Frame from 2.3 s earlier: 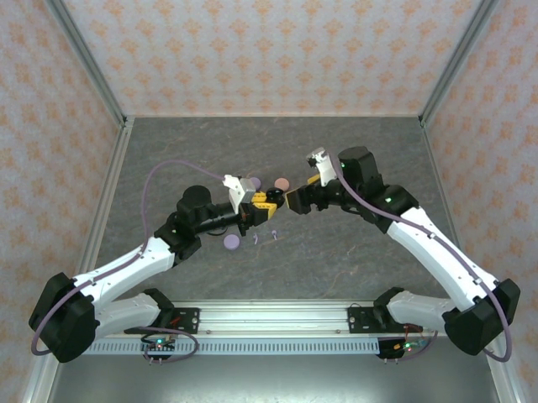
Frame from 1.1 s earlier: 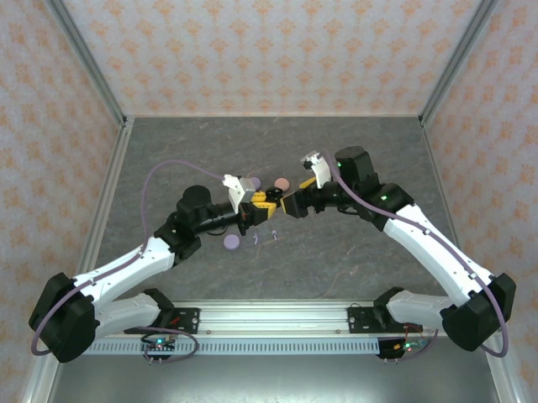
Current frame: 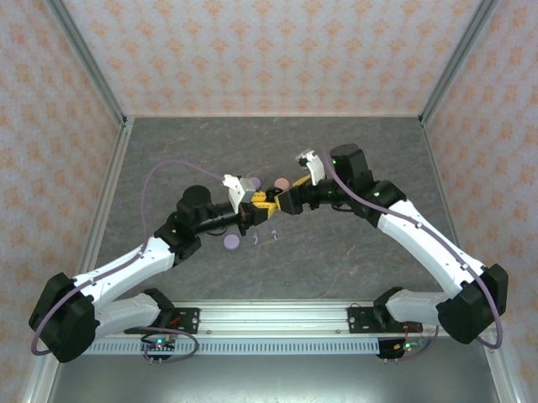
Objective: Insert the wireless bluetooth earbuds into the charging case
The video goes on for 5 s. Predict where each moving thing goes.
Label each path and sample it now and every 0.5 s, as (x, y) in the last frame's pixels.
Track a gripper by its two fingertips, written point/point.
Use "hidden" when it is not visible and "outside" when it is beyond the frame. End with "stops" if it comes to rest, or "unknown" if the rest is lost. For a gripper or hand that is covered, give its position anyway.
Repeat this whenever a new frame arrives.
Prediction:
black charging case: (274, 196) (273, 197) (273, 197) (272, 197) (267, 195) (260, 188) hidden hidden hidden hidden hidden
robot's left gripper: (273, 200)/(275, 204) (273, 200)/(275, 204) (272, 201)/(274, 205) (272, 200)/(274, 204) (270, 200)/(272, 204) (260, 195)/(263, 196) (257, 207)/(260, 207) (247, 207)/(258, 206) (223, 191)/(241, 189) (188, 202)/(207, 193) (180, 207)/(199, 196)
robot's right gripper: (277, 199)/(294, 187) (276, 196)/(294, 185) (277, 194)/(287, 188) (271, 198)/(277, 191) (284, 193)/(298, 184) (311, 180)/(337, 177) (309, 181)/(335, 180) (307, 187)/(333, 185) (273, 216)/(298, 208) (227, 234)/(248, 221) (223, 243)/(241, 234)

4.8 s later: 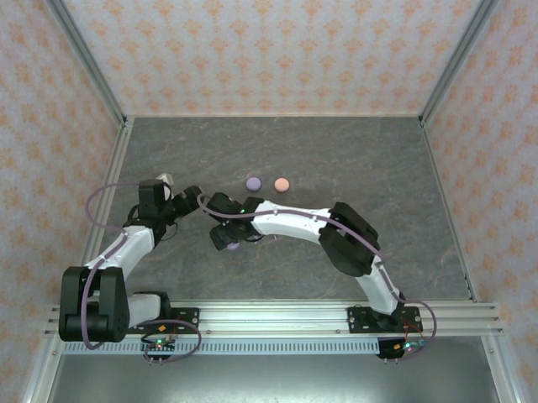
purple charging case: (231, 242) (231, 242) hidden hidden hidden hidden hidden hidden hidden (245, 190) (245, 189)
robot's left gripper: (180, 204)/(200, 193) (180, 209)/(200, 198) (181, 209)/(200, 197) (195, 195)/(210, 185) (224, 176)/(235, 177) (239, 185)/(248, 189) (250, 190)/(254, 192) (249, 191)/(251, 193) (240, 188)/(243, 191) (243, 191)/(245, 195) (242, 192)/(245, 196)
robot's right gripper: (221, 240)/(240, 230) (227, 243)/(242, 235) (229, 244)/(243, 237) (240, 224)/(251, 216) (251, 191)/(259, 178) (251, 195)/(256, 180) (249, 195)/(254, 180) (248, 205)/(262, 173) (262, 212)/(282, 185) (256, 191)/(276, 170) (248, 184)/(268, 165)

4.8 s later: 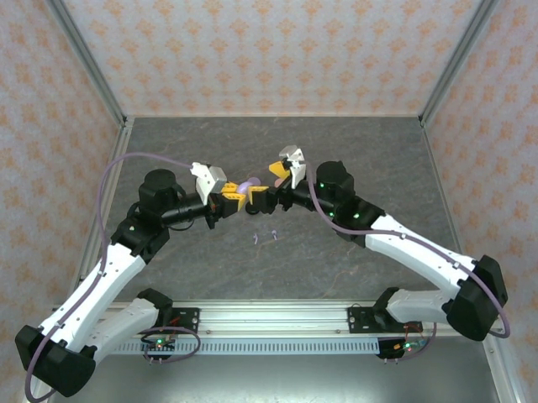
purple charging case: (245, 190) (245, 188) (237, 198) (229, 206) (225, 207) (225, 207) (225, 207) (229, 204) (240, 189) (242, 186) (243, 185)
robot's left gripper: (243, 191)/(245, 195) (243, 193)/(245, 197) (235, 201)/(238, 205) (227, 210)/(230, 214) (224, 211)/(227, 214) (224, 211)/(227, 214) (224, 211)/(227, 214) (228, 208)/(231, 211) (239, 192)/(241, 195) (243, 188)/(245, 191) (243, 188)/(246, 192)
robot's right gripper: (250, 188)/(270, 168) (247, 177)/(268, 161) (275, 170)/(297, 166) (260, 221)/(274, 219) (263, 226)/(274, 223) (269, 232)/(278, 230) (271, 234)/(278, 233) (277, 217)/(281, 217) (264, 169)/(268, 170) (246, 173)/(250, 173) (246, 175)/(250, 175)

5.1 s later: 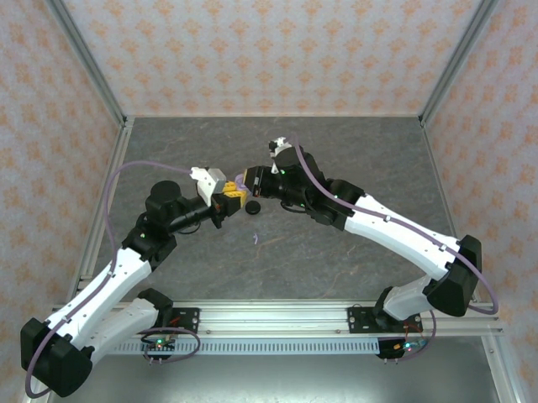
purple charging case: (243, 185) (244, 186) (242, 184) (224, 188) (221, 192) (221, 193) (221, 193) (221, 193) (221, 193) (223, 194) (234, 193)
purple earbud: hidden hidden (248, 185) (230, 187) (227, 191) (227, 192) (226, 192) (226, 192) (226, 192) (228, 193) (240, 192)
robot's left gripper: (243, 188)/(246, 192) (243, 189)/(246, 192) (241, 188)/(244, 191) (223, 194)/(226, 197) (221, 197)/(224, 200) (220, 197)/(224, 200) (220, 197)/(224, 200) (220, 197)/(224, 200) (220, 197)/(224, 200) (220, 197)/(224, 200) (234, 199)/(237, 202)
robot's right gripper: (247, 175)/(250, 176) (246, 180)/(251, 180) (255, 176)/(270, 177) (270, 216)/(282, 215) (260, 235)/(273, 233) (257, 236)/(269, 233) (254, 235)/(266, 233) (251, 235)/(264, 233) (254, 235)/(261, 234) (260, 231)/(264, 230) (266, 181)/(270, 179)

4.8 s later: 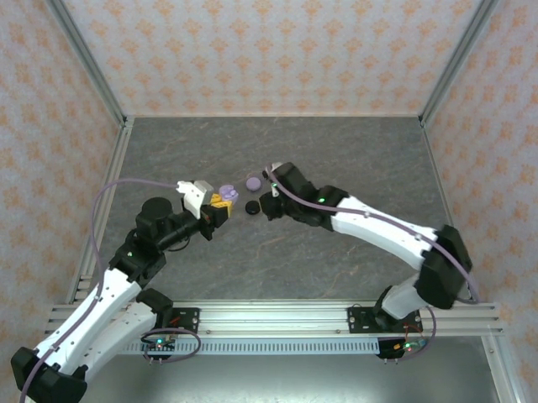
purple charging case: (228, 196) (244, 190) (247, 189) (247, 189) (248, 188) (248, 188) (247, 187) (246, 187) (248, 189) (251, 192) (268, 200)
purple earbud: (234, 194) (249, 188) hidden hidden hidden (253, 186) (252, 186) hidden hidden hidden hidden
purple earbud: hidden (255, 177) (245, 184) (242, 186) (244, 187) (245, 187) (244, 188) hidden hidden hidden hidden
robot's left gripper: (227, 199)/(231, 202) (244, 193)/(246, 196) (247, 193)/(249, 196) (247, 194)/(249, 197) (247, 193)/(249, 197) (247, 192)/(249, 195) (246, 192)/(248, 195) (246, 191)/(248, 195) (246, 192)/(248, 195) (248, 194)/(250, 197) (261, 203)/(264, 204)
robot's right gripper: (264, 202)/(268, 200) (259, 176)/(263, 172) (247, 184)/(249, 179) (246, 186)/(248, 181) (246, 191)/(249, 184) (246, 185)/(255, 166) (255, 179)/(270, 160) (246, 190)/(257, 178) (242, 193)/(248, 183) (255, 184)/(269, 171) (318, 169)/(342, 175)

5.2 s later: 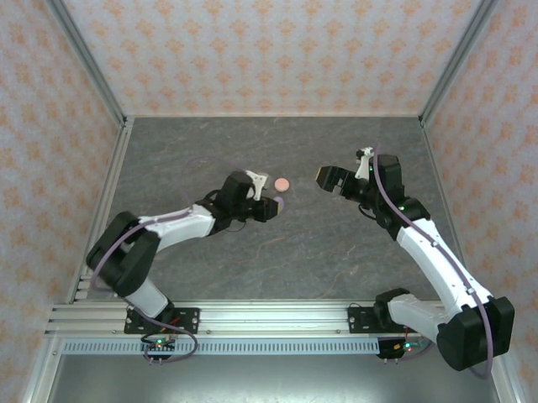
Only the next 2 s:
robot's left gripper: (275, 206)/(278, 207) (283, 210)/(288, 210) (266, 198)/(282, 201) (186, 179)/(216, 178) (159, 191)/(190, 188)
robot's right gripper: (321, 173)/(345, 181) (322, 176)/(347, 183) (334, 181)/(363, 188) (371, 190)/(402, 198) (363, 192)/(391, 198)

